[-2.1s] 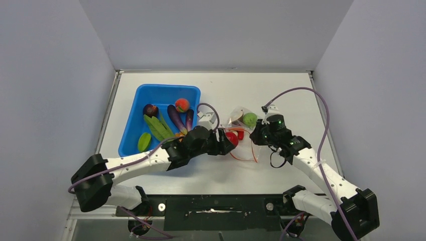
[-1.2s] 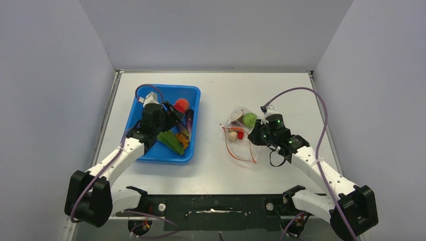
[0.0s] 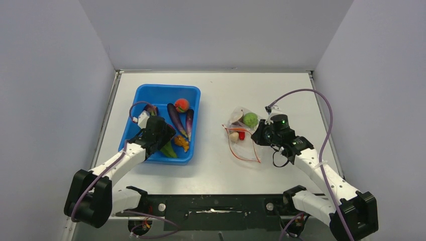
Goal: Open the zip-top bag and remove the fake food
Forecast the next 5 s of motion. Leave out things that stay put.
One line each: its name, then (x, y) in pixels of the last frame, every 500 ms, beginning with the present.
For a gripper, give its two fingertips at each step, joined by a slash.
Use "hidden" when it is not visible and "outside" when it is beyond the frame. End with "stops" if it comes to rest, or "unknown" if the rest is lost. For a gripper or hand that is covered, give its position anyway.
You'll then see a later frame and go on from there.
clear zip-top bag with orange seal: (243, 136) (243, 136) (243, 136) (244, 136) (244, 136) (244, 136) (242, 135) (244, 135) (246, 141) (248, 147) (248, 147)
robot's left gripper: (165, 140)/(174, 131) (163, 131)/(175, 121) (172, 133)/(183, 124) (171, 129)/(180, 119) (169, 126)/(179, 117) (178, 126)/(189, 118) (222, 134)/(231, 132) (234, 137)/(242, 135) (226, 139)/(238, 135) (230, 140)/(240, 136) (234, 143)/(243, 138)
robot's right gripper: (252, 137)/(253, 137) (252, 137)/(253, 137) (251, 138)/(252, 138) (252, 137)/(254, 138) (253, 135)/(255, 136) (253, 136)/(254, 136) (245, 135)/(246, 135) (246, 136)/(248, 136) (244, 137)/(245, 137) (241, 141)/(242, 141) (240, 139)/(246, 138)

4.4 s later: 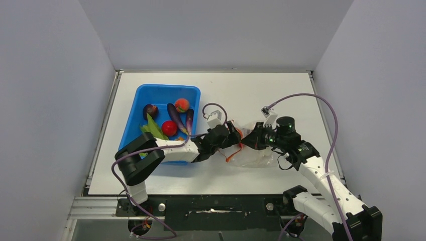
round green vegetable: hidden hidden (263, 141) (263, 147) (264, 152) stops
red chili pepper: hidden hidden (248, 142) (248, 146) (249, 150) stops
pale oyster mushroom: (265, 158) (264, 158) (262, 158) (260, 163) (257, 167) stops
robot's left gripper: (229, 139)/(241, 135) (234, 142)/(244, 138) (230, 143)/(240, 138) (229, 142)/(239, 137) (229, 142)/(240, 136) (234, 143)/(241, 140) (229, 148)/(238, 146) (228, 150)/(240, 148) (228, 151)/(235, 150) stops
robot's right gripper: (241, 141)/(242, 141) (238, 142)/(242, 141) (265, 124)/(268, 124) (257, 136)/(260, 137) (258, 142)/(261, 142) (258, 141)/(261, 142) (258, 141)/(261, 142) (259, 141)/(262, 142) (254, 131)/(259, 131) (234, 137)/(241, 137) (231, 140)/(236, 141)

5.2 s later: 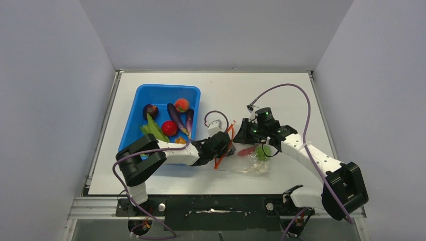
white garlic bulb: hidden hidden (219, 137) (203, 121) (178, 107) (160, 104) hidden (163, 119) stops
round green vegetable: (264, 152) (264, 154) (261, 158) (261, 159) (261, 159) (260, 159) (258, 158) stops
red chili pepper: (248, 151) (247, 153) (245, 154) (245, 155) (245, 156) (244, 155) (241, 154) stops
pale oyster mushroom: (258, 167) (258, 168) (254, 173) (253, 175) (254, 175) (253, 175) (251, 173) stops
robot's left gripper: (228, 150)/(234, 149) (223, 148)/(230, 146) (215, 140)/(221, 138) (210, 135)/(216, 132) (168, 110)/(173, 106) (158, 112)/(164, 107) (157, 114)/(167, 107) (161, 108)/(172, 101) (213, 126)/(222, 126) (224, 139)/(230, 139) (223, 139)/(228, 139)

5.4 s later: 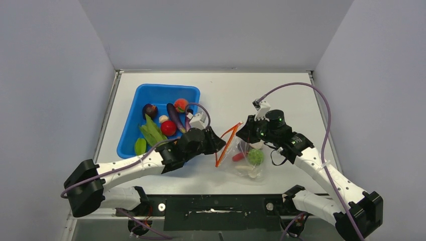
round beige mushroom: (256, 143) (254, 142) hidden (244, 138) (246, 136) (247, 135) (250, 135) (250, 135) (249, 135) (247, 135) (245, 136)
robot's left gripper: (222, 143)/(225, 142) (231, 146)/(234, 146) (233, 149)/(237, 148) (230, 150)/(236, 148) (227, 150)/(235, 147) (227, 143)/(236, 140) (227, 146)/(237, 142) (225, 147)/(231, 144) (224, 148)/(232, 144) (226, 146)/(234, 143) (227, 146)/(235, 142)
robot's right gripper: (236, 134)/(237, 134) (236, 134)/(237, 134) (238, 132)/(239, 131) (248, 132)/(257, 132) (254, 147)/(260, 148) (253, 146)/(259, 147) (254, 145)/(259, 146) (250, 136)/(253, 136) (246, 143)/(249, 143) (248, 136)/(251, 137) (245, 145)/(248, 145)

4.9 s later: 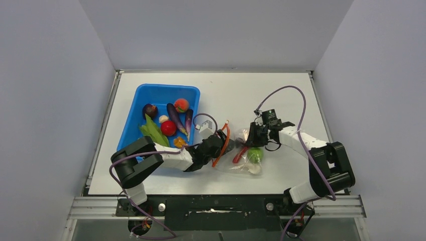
small dark plum: (238, 142) (238, 142) (238, 142) (239, 142) (238, 141) (236, 142) (234, 145) (234, 146) stops
robot's right gripper: (245, 145)/(248, 145) (245, 145)/(247, 146) (248, 140)/(251, 140) (248, 144)/(250, 144) (245, 145)/(247, 145) (248, 135)/(251, 134) (242, 140)/(244, 140) (240, 145)/(242, 145) stops

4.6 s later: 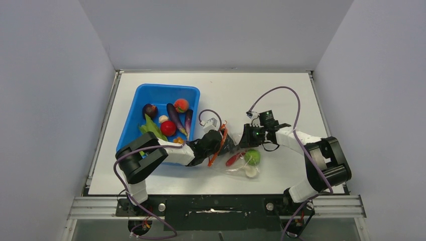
round green vegetable: (252, 157) (252, 157) (251, 158) (251, 158) (251, 158) (249, 158) (247, 158) (246, 158) stops
robot's right gripper: (238, 146)/(240, 146) (242, 141)/(246, 141) (239, 134)/(247, 132) (228, 142)/(233, 139) (227, 144)/(229, 143) (235, 140)/(236, 139) (234, 143)/(235, 142) (227, 137)/(234, 133) (224, 139)/(227, 138) (229, 137)/(231, 137) (231, 137)/(233, 136)

